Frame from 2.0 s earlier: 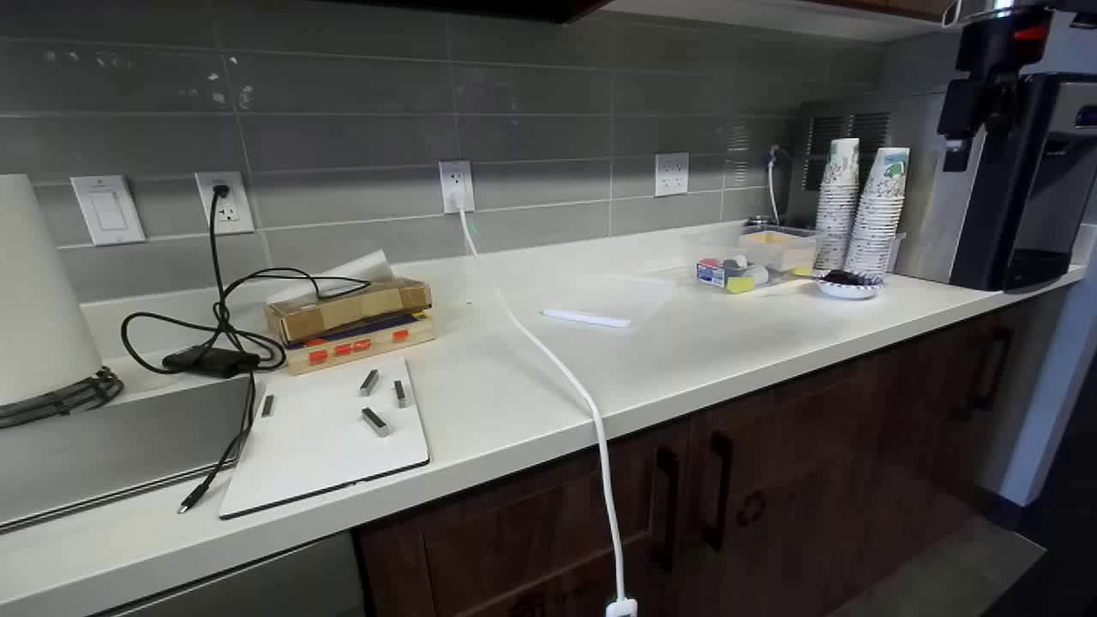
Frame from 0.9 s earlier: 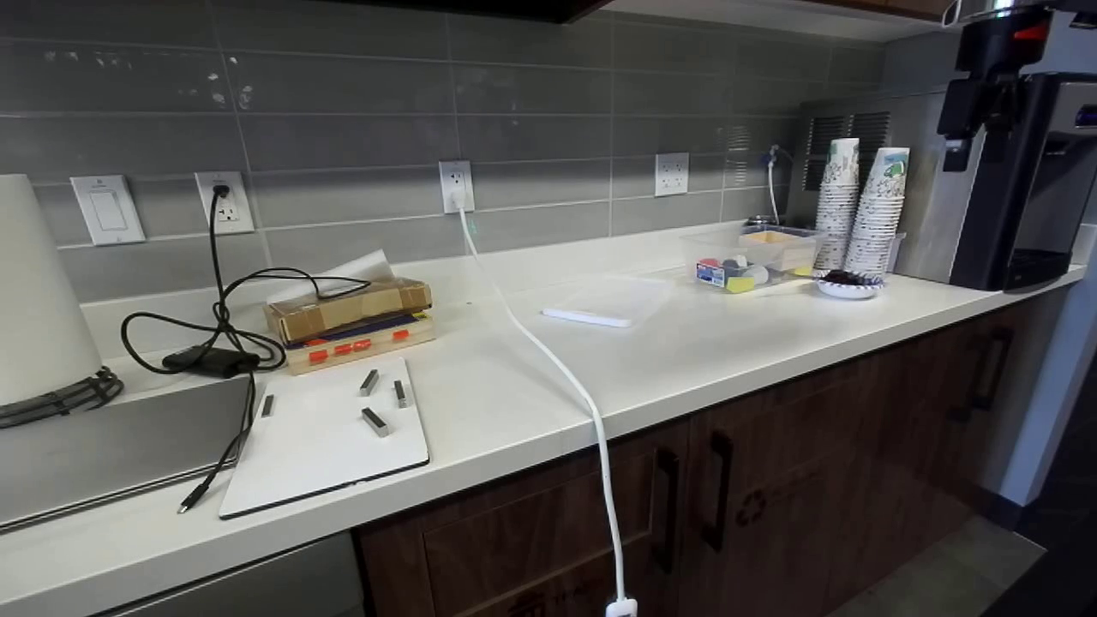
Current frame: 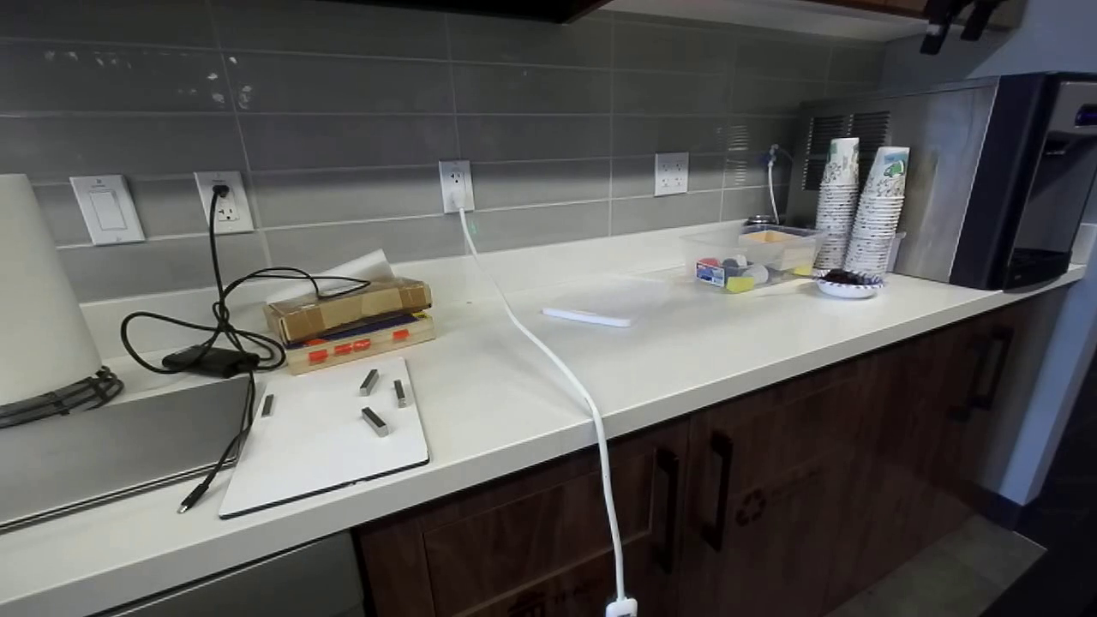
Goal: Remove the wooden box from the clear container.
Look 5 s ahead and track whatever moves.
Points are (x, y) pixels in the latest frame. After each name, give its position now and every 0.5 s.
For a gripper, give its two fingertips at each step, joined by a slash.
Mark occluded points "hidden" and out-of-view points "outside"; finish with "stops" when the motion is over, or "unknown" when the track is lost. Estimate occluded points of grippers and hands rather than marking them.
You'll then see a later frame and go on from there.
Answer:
gripper: (966, 41)/(928, 55) (909, 55)/(874, 67) (861, 102)/(828, 110) (849, 145)/(816, 152) (832, 173)/(800, 178) (833, 171)/(801, 175) (828, 184)/(797, 189) (814, 198)/(786, 205) (808, 216)/(785, 225) (801, 225)/(782, 235) (788, 229)/(768, 238)

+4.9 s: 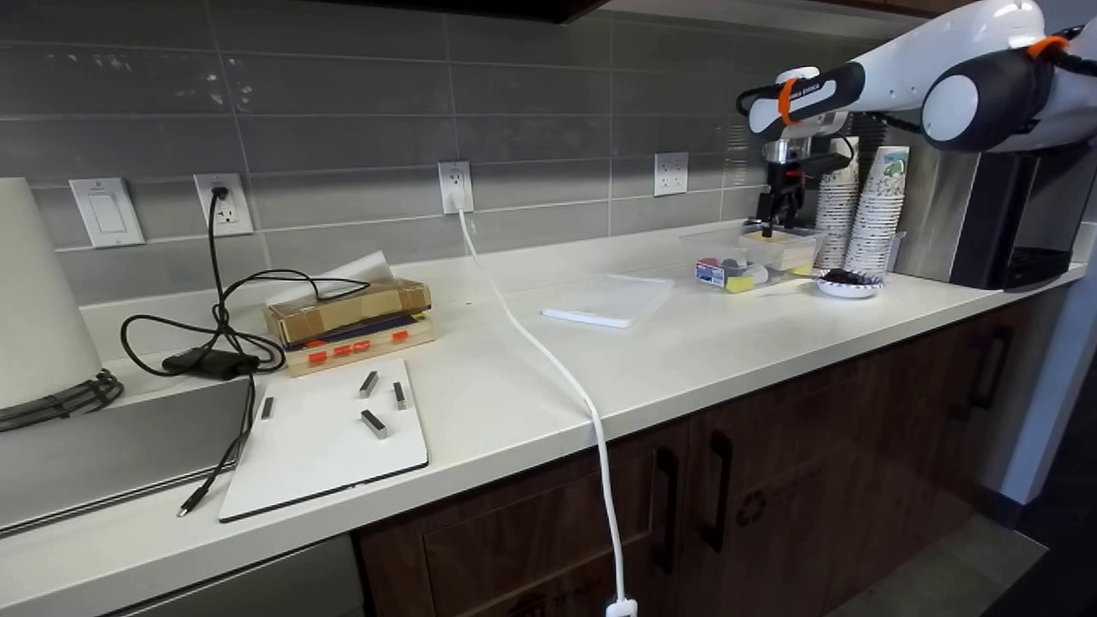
small wooden box: (776, 250) (776, 250) (778, 250) (780, 250) (782, 247) (784, 237) (789, 228) (790, 225) (782, 219) stops
gripper: (790, 229)/(770, 237) (783, 235)/(759, 241) (778, 244)/(760, 249) (772, 253)/(768, 254) (771, 250)/(769, 251) (771, 240)/(769, 240) (778, 230)/(777, 231) (779, 227)/(777, 227) (772, 222)/(770, 223) stops

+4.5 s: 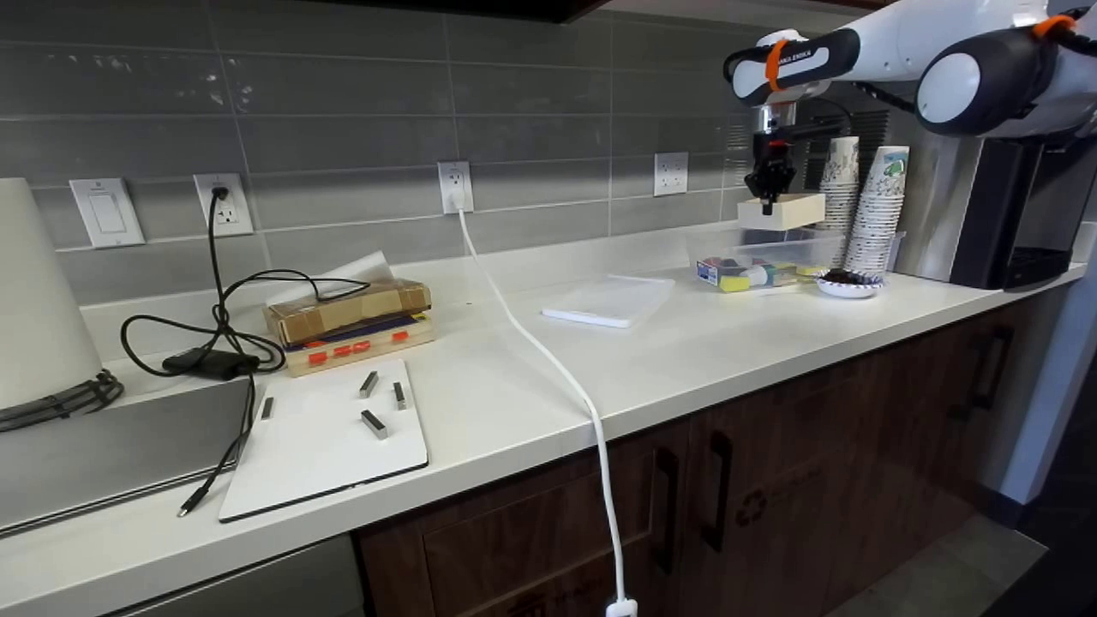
small wooden box: (780, 211) (780, 213) (780, 214) (781, 217) (786, 223) (787, 227) (778, 228) (759, 232) (729, 241) (711, 252) (701, 265)
gripper: (773, 214)/(771, 215) (769, 218)/(767, 218) (768, 218)/(765, 219) (767, 218)/(765, 218) (770, 226)/(767, 227) (777, 226)/(775, 226) (773, 228)/(771, 228) (754, 239)/(752, 241) (732, 247)/(731, 248) (716, 256)/(716, 257) (705, 279)/(706, 280)

